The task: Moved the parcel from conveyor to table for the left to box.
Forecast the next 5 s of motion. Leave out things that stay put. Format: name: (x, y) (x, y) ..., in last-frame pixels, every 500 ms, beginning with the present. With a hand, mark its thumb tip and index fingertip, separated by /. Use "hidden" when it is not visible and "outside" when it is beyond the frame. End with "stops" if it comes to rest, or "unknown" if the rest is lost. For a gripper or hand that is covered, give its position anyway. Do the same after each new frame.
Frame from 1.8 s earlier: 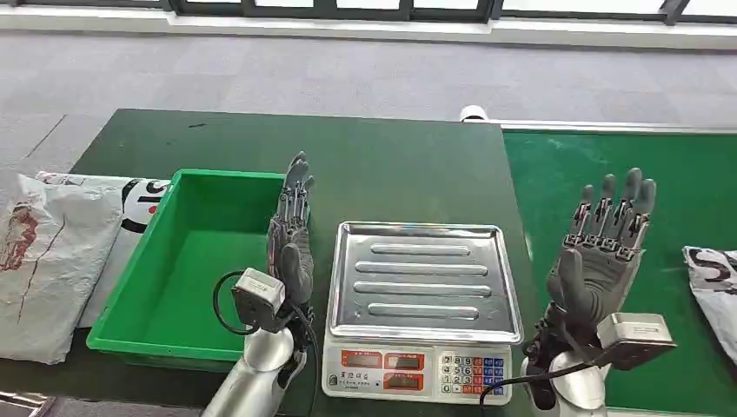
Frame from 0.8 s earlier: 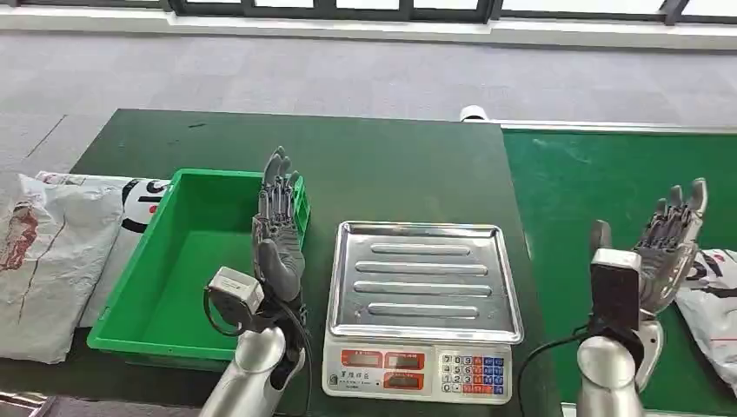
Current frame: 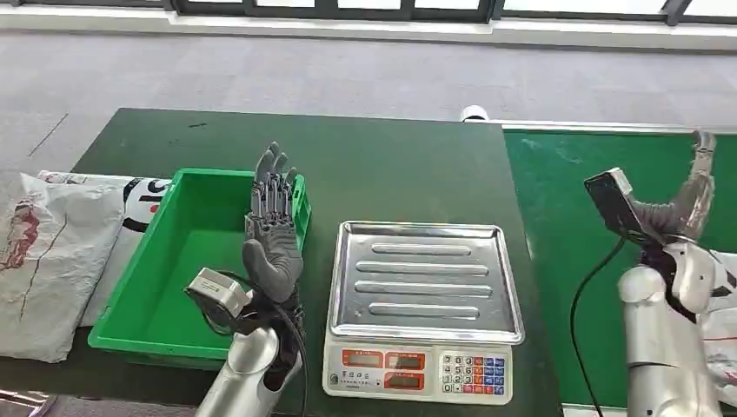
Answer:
grey mailer parcel with black lettering: (709, 316) (702, 319) (698, 323) (693, 325) (681, 327) (662, 315) (633, 265) (662, 220) (630, 198) (506, 207) (401, 219)
left robot hand: (251, 241)/(294, 169) (256, 245)/(293, 165) (257, 248)/(295, 173) (252, 245)/(289, 173) (254, 247)/(288, 173) (253, 246)/(285, 174) (253, 245)/(285, 174) (258, 246)/(290, 177) (263, 246)/(293, 181) (266, 246)/(294, 184) (269, 244)/(294, 185)
right robot hand: (622, 200)/(698, 136) outside outside outside (700, 345)/(732, 326) (668, 320)/(701, 306) (633, 277)/(651, 258) (678, 268)/(701, 248) (660, 257)/(686, 237) (548, 241)/(572, 224) (450, 235)/(472, 218)

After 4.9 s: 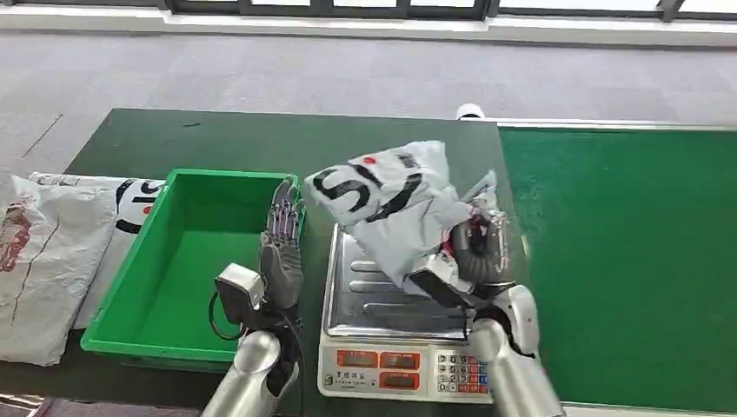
grey mailer parcel with black lettering: (407, 215) (378, 233) (354, 248) (348, 251) (342, 255) (336, 265) (333, 280) (331, 284) (329, 291) (326, 298) (320, 303)
left robot hand: (268, 245)/(295, 187) (270, 240)/(293, 178) (270, 236)/(287, 170) (268, 236)/(267, 166) (267, 236)/(246, 163) (283, 229)/(208, 132) (286, 179)/(207, 99) (355, 233)/(347, 164) (379, 281)/(398, 238) (376, 284)/(390, 253) (369, 287)/(376, 259)
right robot hand: (458, 229)/(480, 214) (415, 256)/(437, 235) (380, 279)/(403, 248) (378, 285)/(407, 234) (376, 290)/(412, 219) (377, 298)/(420, 218) (379, 302)/(426, 217) (381, 300)/(425, 207) (383, 288)/(424, 191) (381, 279)/(421, 180) (379, 276)/(418, 176)

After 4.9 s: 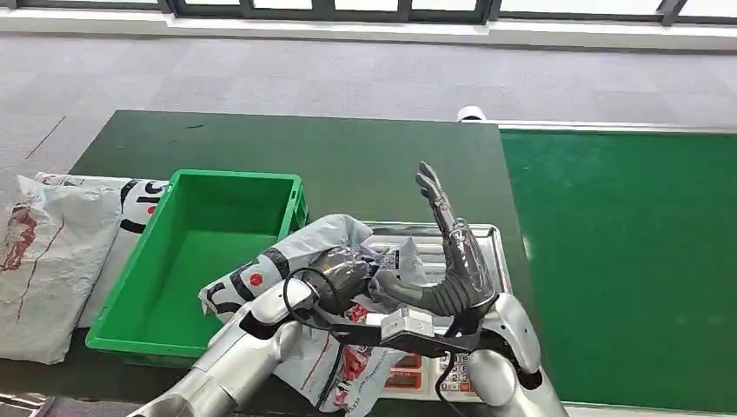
grey mailer parcel with black lettering: (321, 304) (315, 281) (298, 203) (278, 195) (239, 203) (214, 207) (212, 207) (224, 212) (256, 225) (253, 226) (250, 228)
grey mailer parcel with red print: hidden hidden hidden hidden hidden hidden hidden hidden (735, 258) (732, 274) (728, 290)
left robot hand: (371, 288)/(378, 260) (349, 259)/(351, 231) (283, 166)/(269, 141) (257, 161)/(242, 139) (217, 171)/(204, 154) (192, 177)/(180, 162) (189, 177)/(177, 162) (185, 192)/(169, 173) (174, 228)/(150, 199) (154, 247)/(140, 199) (134, 266)/(130, 199)
right robot hand: (379, 276)/(418, 176) (380, 279)/(421, 181) (389, 299)/(437, 207) (389, 299)/(440, 208) (385, 291)/(433, 197) (382, 286)/(428, 191) (382, 286)/(428, 191) (397, 281)/(448, 192) (434, 271)/(499, 194) (468, 274)/(536, 208) (501, 278)/(574, 222)

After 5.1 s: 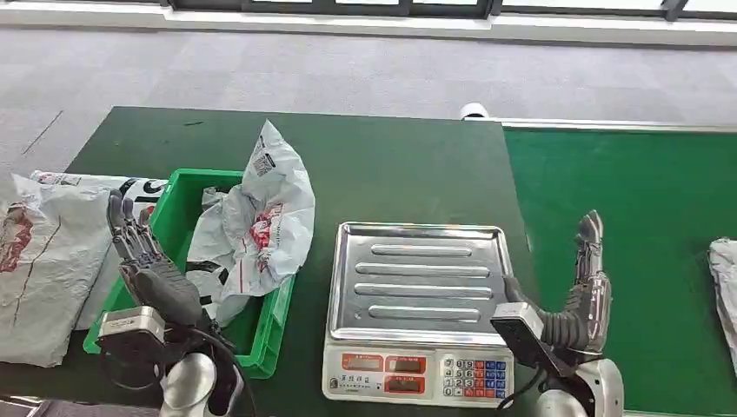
grey mailer parcel with red print: (728, 294) (724, 303) (719, 311) (714, 313) (710, 315) (699, 314) (679, 309) (659, 303) (625, 298) (604, 278) (647, 209)
left robot hand: (130, 270)/(128, 199) (130, 276)/(123, 192) (134, 274)/(129, 196) (141, 273)/(135, 197) (148, 272)/(141, 198) (152, 271)/(145, 199) (154, 272)/(144, 200) (155, 273)/(142, 200) (153, 275)/(141, 201) (148, 278)/(138, 204) (159, 274)/(147, 201)
right robot hand: (508, 279)/(582, 225) (628, 313)/(711, 256) outside outside outside (701, 335)/(730, 325) (682, 335)/(714, 330) (664, 334)/(698, 335) (643, 331)/(676, 331) (637, 326)/(662, 312) (692, 311)/(724, 290)

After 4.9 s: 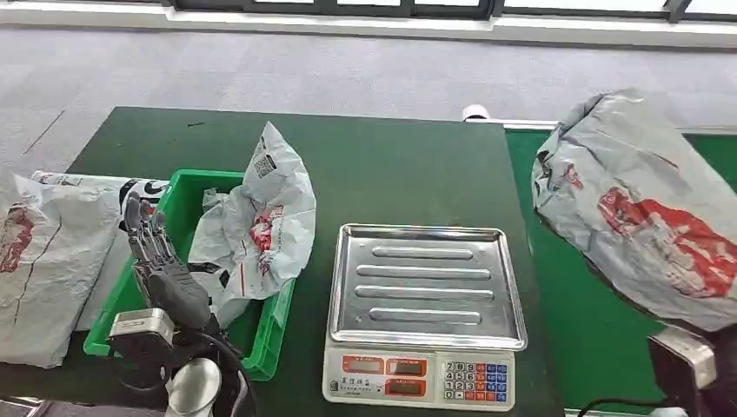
grey mailer parcel with black lettering: (250, 229) (250, 229) (250, 229) (250, 229) (250, 232) (253, 244) (253, 244) (253, 244) (253, 244) (250, 245) (246, 245)
grey mailer parcel with red print: (647, 212) (646, 198) (645, 184) (417, 207) (386, 251) (405, 265) (409, 266) (410, 266) (410, 265) (407, 255) (403, 242)
left robot hand: (157, 275)/(145, 203) (166, 269)/(154, 196) (176, 263)/(162, 190) (195, 243)/(185, 181) (208, 242)/(200, 179) (226, 237)/(215, 173) (245, 238)/(219, 169) (428, 288)/(424, 204) (423, 300)/(444, 230) (414, 291)/(436, 236) (405, 276)/(421, 238)
right robot hand: (691, 311)/(723, 290) (694, 311)/(726, 289) (697, 311)/(729, 288) (501, 236)/(515, 218) (468, 262)/(481, 244) (453, 267)/(496, 217) (453, 269)/(511, 207) (458, 268)/(530, 196) (459, 254)/(535, 180) (458, 246)/(532, 170) (455, 239)/(529, 163)

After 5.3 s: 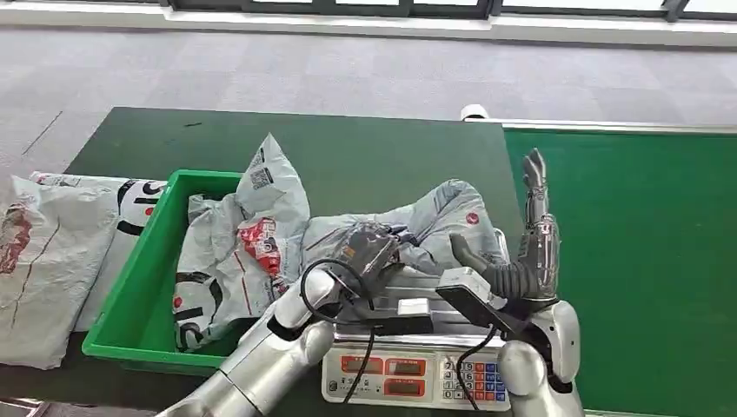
grey mailer parcel with red print: (401, 234) (332, 178) (229, 123) (186, 120) (183, 158) (234, 220) (235, 222) (239, 226) stops
flat plain grey mailer parcel: hidden hidden hidden hidden hidden hidden (732, 252) (729, 258) (726, 264) (722, 270) (719, 275)
left robot hand: (400, 267)/(412, 238) (334, 225)/(328, 195) (243, 189)/(216, 159) (209, 179)/(179, 154) (214, 187)/(187, 164) (258, 210)/(230, 180) (238, 206)/(198, 169) (191, 225)/(150, 191) (179, 238)/(147, 192) (177, 247)/(154, 187) (181, 245)/(159, 184)
right robot hand: (454, 235)/(526, 159) (459, 242)/(532, 166) (463, 249)/(540, 177) (463, 249)/(541, 177) (459, 245)/(535, 171) (454, 240)/(528, 164) (459, 241)/(532, 169) (471, 234)/(533, 176) (515, 253)/(580, 219) (566, 280)/(638, 264) (605, 302)/(679, 276)

